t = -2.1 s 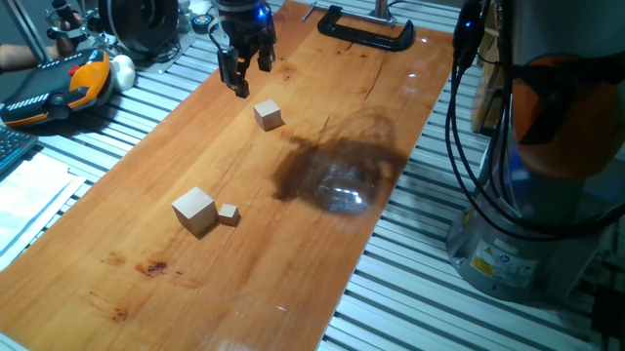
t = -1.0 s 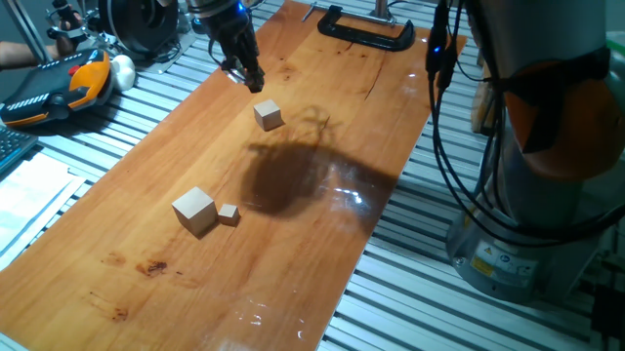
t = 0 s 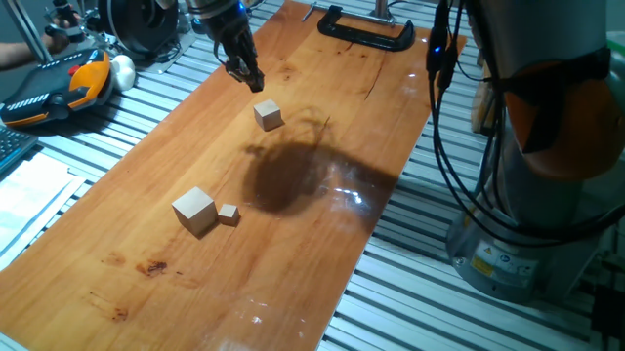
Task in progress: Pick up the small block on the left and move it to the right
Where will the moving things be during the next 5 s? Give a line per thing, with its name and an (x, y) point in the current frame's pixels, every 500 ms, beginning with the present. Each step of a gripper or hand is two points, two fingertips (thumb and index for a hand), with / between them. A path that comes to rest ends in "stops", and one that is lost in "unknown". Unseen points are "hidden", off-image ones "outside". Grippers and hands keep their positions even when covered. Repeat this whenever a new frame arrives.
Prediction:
human hand: (64, 24)/(76, 16) (39, 9)/(51, 3) (36, 7)/(47, 2) (33, 5)/(45, 1) (37, 8)/(49, 2) (43, 12)/(56, 3) (51, 16)/(65, 6) (57, 20)/(71, 9) (42, 10)/(56, 3) stops
gripper: (257, 86)/(257, 86) (257, 86)/(257, 86) (255, 82)/(255, 82) (242, 70)/(248, 60) (235, 79)/(249, 58) (237, 89)/(253, 65) (245, 96)/(261, 72) (251, 104)/(267, 80) (251, 104)/(269, 80) (248, 106)/(271, 85) (251, 110)/(275, 91)

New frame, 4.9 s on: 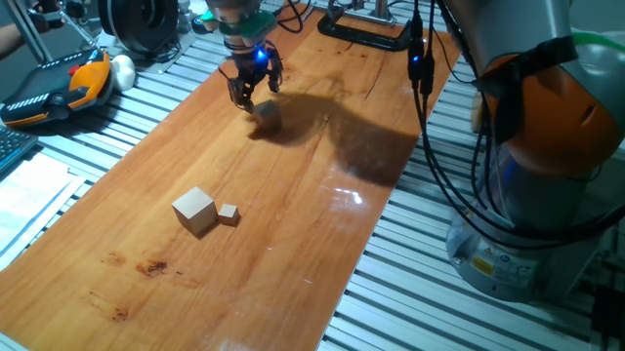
medium wooden cube: (268, 115) (268, 115) (268, 115) (264, 115) (260, 114) (261, 119) (262, 119) (261, 119) (257, 122) (241, 125) (228, 137)
gripper: (249, 109)/(273, 89) (252, 115)/(277, 95) (253, 118)/(277, 100) (257, 118)/(271, 105) (249, 117)/(266, 104) (246, 122)/(264, 109) (250, 123)/(267, 109) (251, 124)/(265, 108) (253, 125)/(263, 108) (234, 131)/(245, 114) (217, 140)/(231, 123)

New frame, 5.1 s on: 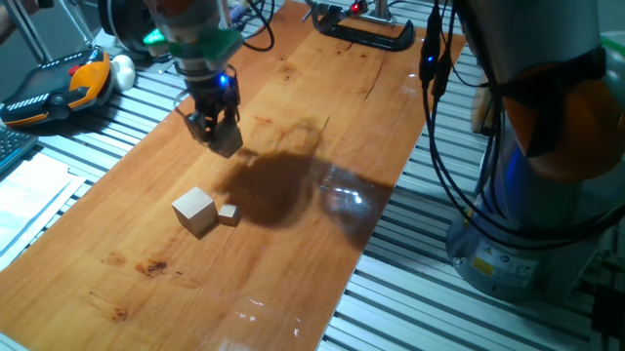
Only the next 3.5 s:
medium wooden cube: (226, 139) (221, 158) (207, 179) (194, 185) (189, 188) stops
gripper: (215, 143)/(230, 126) (208, 162)/(226, 145) (194, 185)/(215, 168) (177, 188)/(201, 173) (175, 194)/(200, 179) (174, 195)/(200, 180) (172, 194)/(203, 175) (183, 172)/(208, 155)

